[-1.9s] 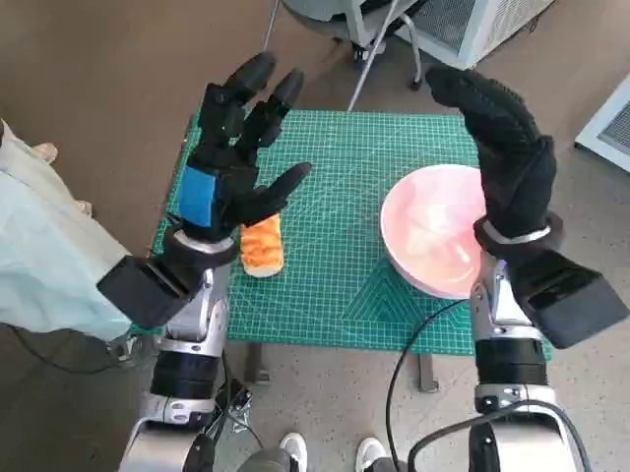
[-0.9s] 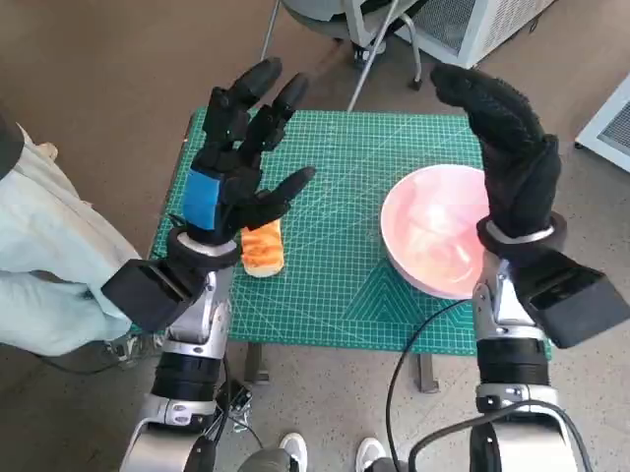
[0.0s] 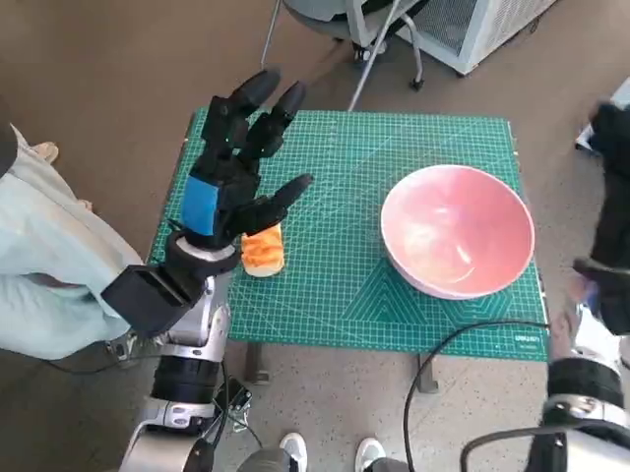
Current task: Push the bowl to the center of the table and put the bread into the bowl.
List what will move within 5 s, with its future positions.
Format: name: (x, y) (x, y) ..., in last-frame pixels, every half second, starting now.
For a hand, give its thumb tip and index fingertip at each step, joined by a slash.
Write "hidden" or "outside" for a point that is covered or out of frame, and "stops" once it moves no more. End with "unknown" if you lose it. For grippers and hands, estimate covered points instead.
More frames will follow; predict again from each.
pink bowl: (458, 232) (447, 232) (435, 231) (421, 230) (395, 223) (370, 216) (358, 211) (364, 210) stops
left robot hand: (310, 179)/(300, 86) (304, 180)/(294, 88) (299, 181)/(287, 91) (290, 184)/(278, 96) (271, 194)/(259, 109) (251, 204)/(240, 122) (229, 216)/(232, 141) (210, 232)/(245, 170) (223, 243)/(272, 202) (231, 254)/(284, 223) (236, 263)/(288, 235)
right robot hand: (628, 165)/(601, 109) (606, 176)/(573, 134) (584, 186)/(545, 158) (563, 190)/(520, 173) (550, 164)/(505, 146) (537, 138)/(489, 120) (529, 120)/(463, 93) (527, 118)/(425, 72) (521, 133)/(417, 84) (522, 143)/(419, 93) (526, 149)/(426, 100)

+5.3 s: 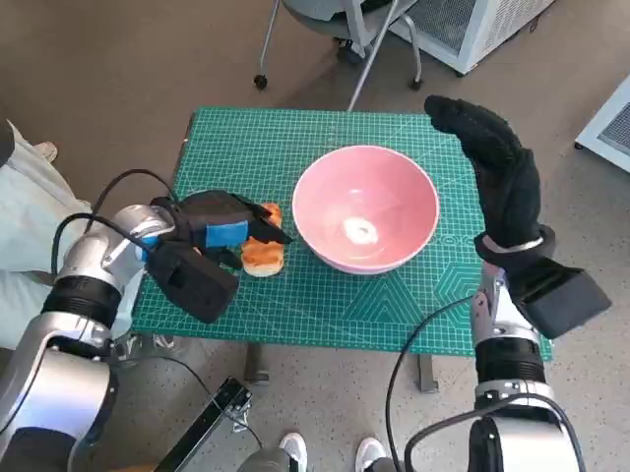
long bread loaf: (262, 241) (264, 240) (265, 239) (263, 236) (243, 225) (248, 154) (300, 126) (356, 155) (358, 199) (366, 217) (360, 224)
left robot hand: (240, 265)/(290, 241) (244, 264)/(291, 242) (247, 262)/(291, 243) (246, 258)/(287, 242) (227, 247)/(266, 230) (230, 185)/(259, 161) (278, 162)/(305, 141) (335, 183)/(364, 169) (341, 212)/(379, 188) (318, 209)/(378, 155) (240, 207)/(295, 142)
right robot hand: (528, 152)/(429, 102) (527, 155)/(428, 105) (526, 157)/(427, 109) (526, 158)/(427, 111) (531, 158)/(433, 109) (529, 158)/(432, 111) (529, 159)/(432, 112) (531, 160)/(434, 112) (536, 164)/(438, 114) (541, 167)/(443, 116) (541, 166)/(441, 115)

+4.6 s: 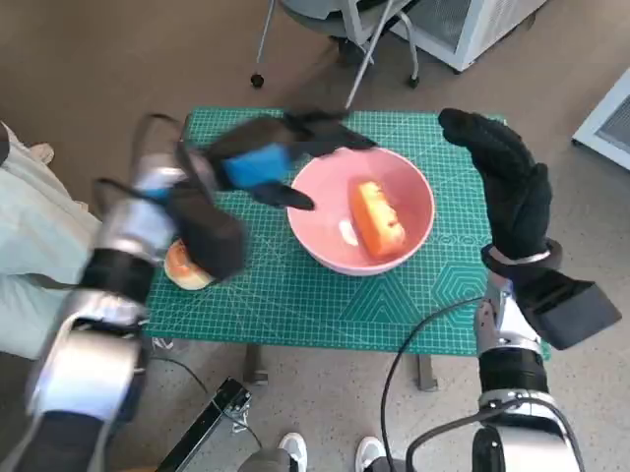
long bread loaf: (377, 218) (356, 225) (360, 229) (352, 229) stops
round bread bun: (196, 261) (196, 261) (196, 261) (196, 261) (198, 255) (201, 249) (231, 148) (320, 153) (358, 190) (370, 209) (394, 214)
left robot hand: (312, 206)/(375, 145) (222, 207)/(275, 142) (166, 258)/(213, 189) (173, 273)/(215, 210) (179, 271)/(223, 222) (185, 269)/(231, 234) (224, 178)/(263, 127) (310, 179)/(354, 138) (342, 197)/(401, 160) (352, 203)/(406, 138) (339, 127)/(307, 45)
right robot hand: (541, 167)/(444, 116) (540, 166)/(440, 115) (537, 163)/(437, 114) (537, 161)/(436, 114) (541, 163)/(440, 114) (545, 164)/(443, 114) (547, 161)/(444, 112) (547, 161)/(444, 111) (556, 161)/(450, 110) (571, 161)/(463, 104) (592, 148)/(478, 83)

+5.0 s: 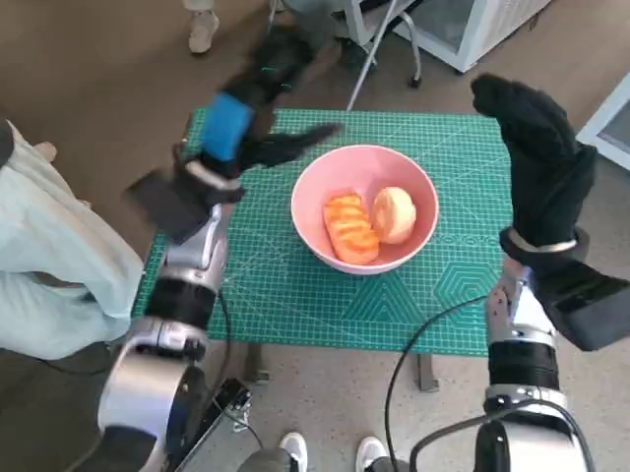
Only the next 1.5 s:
round bread bun: (394, 214) (390, 211) (387, 209) (384, 207)
left robot hand: (339, 127)/(307, 45) (309, 143)/(293, 43) (314, 149)/(300, 50) (320, 155)/(307, 56)
right robot hand: (592, 148)/(478, 83) (604, 129)/(484, 51) (597, 121)/(476, 47) (589, 113)/(467, 43)

